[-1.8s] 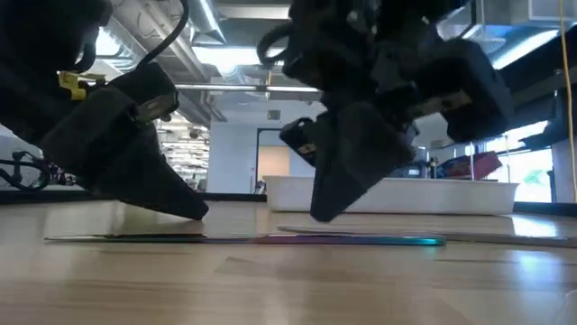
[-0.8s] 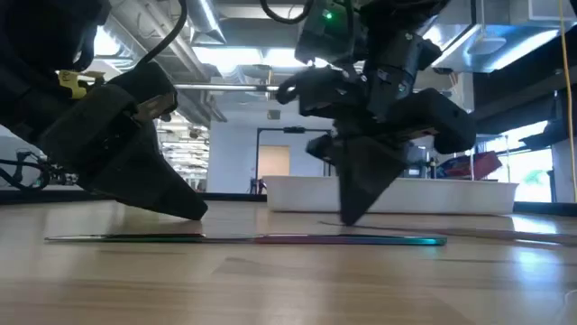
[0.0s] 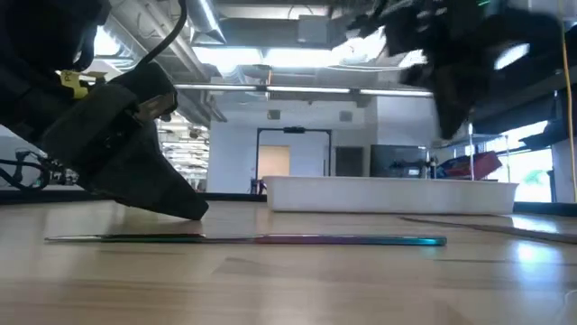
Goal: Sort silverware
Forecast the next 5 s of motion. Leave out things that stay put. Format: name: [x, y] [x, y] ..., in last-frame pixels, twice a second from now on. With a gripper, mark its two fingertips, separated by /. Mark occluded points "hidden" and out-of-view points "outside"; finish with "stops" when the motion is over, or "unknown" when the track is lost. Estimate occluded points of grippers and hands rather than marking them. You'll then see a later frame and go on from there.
iridescent table knife: [508, 229] [509, 230] [511, 230] [505, 230] [492, 230] [485, 230] stops
right gripper: [448, 137]/[444, 133] outside outside outside outside [453, 195]/[439, 192] [491, 199]/[470, 200] [502, 194]/[477, 197] [498, 208]/[472, 206] [494, 224]/[470, 219] [499, 227]/[476, 221]

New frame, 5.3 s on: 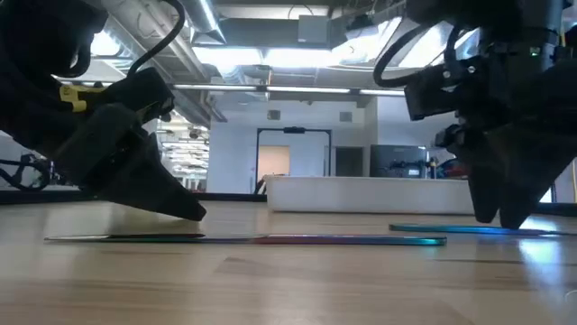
iridescent table knife: [488, 230] [488, 230] [488, 230] [490, 231] [490, 229] [460, 206] [391, 157] [370, 158] hidden hidden hidden
left gripper: [203, 216]/[199, 212] [203, 216]/[199, 212] [203, 216]/[199, 212] [203, 216]/[199, 212] [203, 216]/[199, 212] [202, 217]/[198, 213] [201, 217]/[198, 214] [203, 215]/[199, 212] [203, 214]/[199, 211] [211, 195]/[207, 198] [237, 113]/[230, 141]
right gripper: [510, 228]/[485, 222] [514, 235]/[487, 227] [512, 235]/[497, 230] [509, 235]/[501, 230] [508, 233]/[500, 228] [474, 209]/[469, 205] [392, 159]/[388, 156] [364, 158]/[362, 156] [356, 172]/[350, 170] [354, 165]/[344, 162] [351, 97]/[338, 95]

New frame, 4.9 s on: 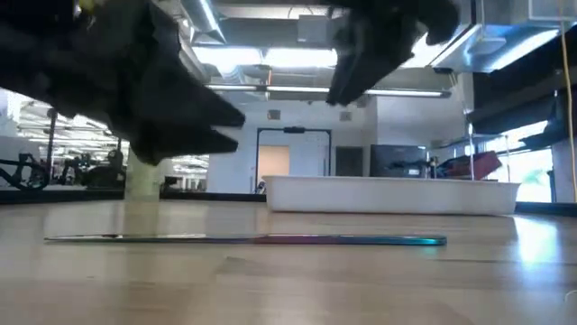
iridescent table knife: [247, 239] [247, 239] [247, 239] [259, 240] [320, 242] [329, 242] [328, 242] [285, 240] [278, 236] stops
left gripper: [243, 119]/[236, 146] [209, 87]/[207, 119] [147, 151]/[139, 145] [63, 228]/[74, 220] [174, 150]/[173, 146] [186, 112]/[182, 112] [44, 115]/[39, 118] outside outside [15, 218]/[12, 217] [74, 213]/[70, 213]
right gripper: [343, 105]/[331, 103] [382, 65]/[367, 62] [485, 96]/[469, 87] [496, 110]/[478, 101] [496, 109]/[478, 100] [481, 126]/[449, 121] [415, 231]/[393, 220] [268, 231]/[261, 223] [225, 138]/[209, 132] [315, 139]/[277, 136] [304, 184]/[276, 180]

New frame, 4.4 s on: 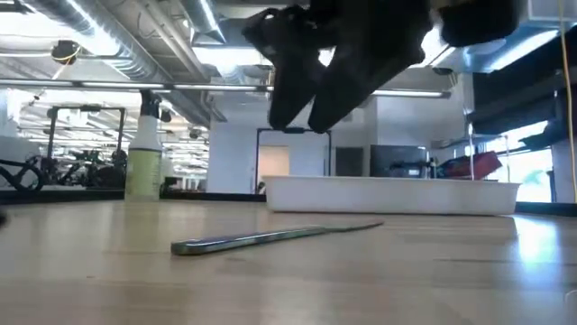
iridescent table knife: [278, 236] [279, 236] [280, 236] [294, 232] [308, 230] [317, 231] [326, 231] [330, 231] [327, 231] [320, 231] [314, 232]
left gripper: [4, 219]/[0, 218] [63, 214]/[59, 213] [122, 208]/[117, 209] [153, 206]/[148, 208] [178, 205]/[174, 207] [212, 203]/[208, 205] [245, 202]/[242, 203] [269, 198]/[265, 200] [270, 190]/[265, 193] [262, 185]/[254, 191] [270, 179]/[243, 190]
right gripper: [317, 130]/[278, 127] [306, 175]/[276, 171] [295, 220]/[275, 215] [301, 234]/[290, 229] [316, 220]/[306, 216] [329, 202]/[315, 198] [343, 184]/[324, 180] [367, 185]/[338, 180] [391, 208]/[371, 205] [398, 222]/[394, 220] [394, 223]/[389, 221]

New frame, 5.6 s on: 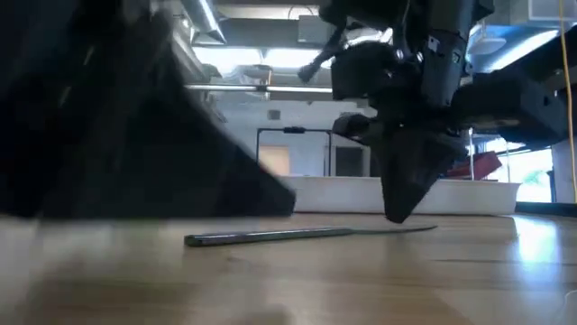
iridescent table knife: [309, 234] [308, 234] [308, 234] [308, 234] [308, 234] [307, 234] [304, 234] [303, 234] [305, 233] [309, 232] [323, 211]
left gripper: [291, 206]/[242, 206] [288, 247]/[239, 234] [290, 246]/[240, 234] [282, 242]/[244, 233] [271, 237]/[254, 233] [265, 236]/[255, 232] [265, 236]/[255, 232] [265, 236]/[255, 232] [265, 235]/[255, 232] [266, 234]/[256, 230] [282, 210]/[273, 208]
right gripper: [398, 222]/[391, 218] [398, 229]/[392, 226] [398, 230]/[392, 226] [397, 231]/[390, 227] [397, 231]/[390, 227] [395, 231]/[389, 227] [402, 178]/[386, 178] [358, 71]/[352, 69] [368, 32]/[352, 28] outside outside

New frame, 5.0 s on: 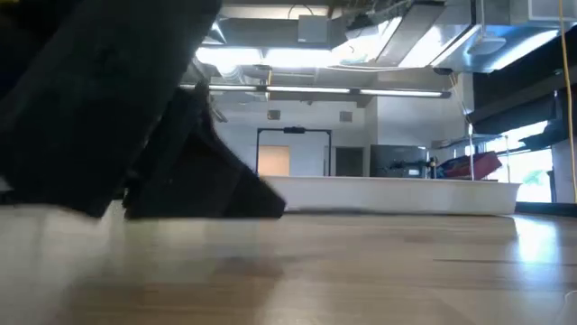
iridescent table knife: [323, 211] [373, 161] [419, 154] [437, 128] [424, 133] [408, 147] [393, 169] hidden hidden hidden hidden
left gripper: [282, 210]/[273, 208] [352, 156]/[344, 155] [403, 144]/[396, 145] [424, 121]/[417, 122] [395, 123]/[389, 124] [373, 136]/[367, 136] [363, 156]/[357, 157] [366, 135]/[359, 144] [340, 98]/[334, 108] [272, 72]/[268, 84] [219, 75]/[213, 70]
right gripper: outside outside outside outside outside outside outside outside outside [416, 16]/[412, 9] [445, 51]/[449, 44]

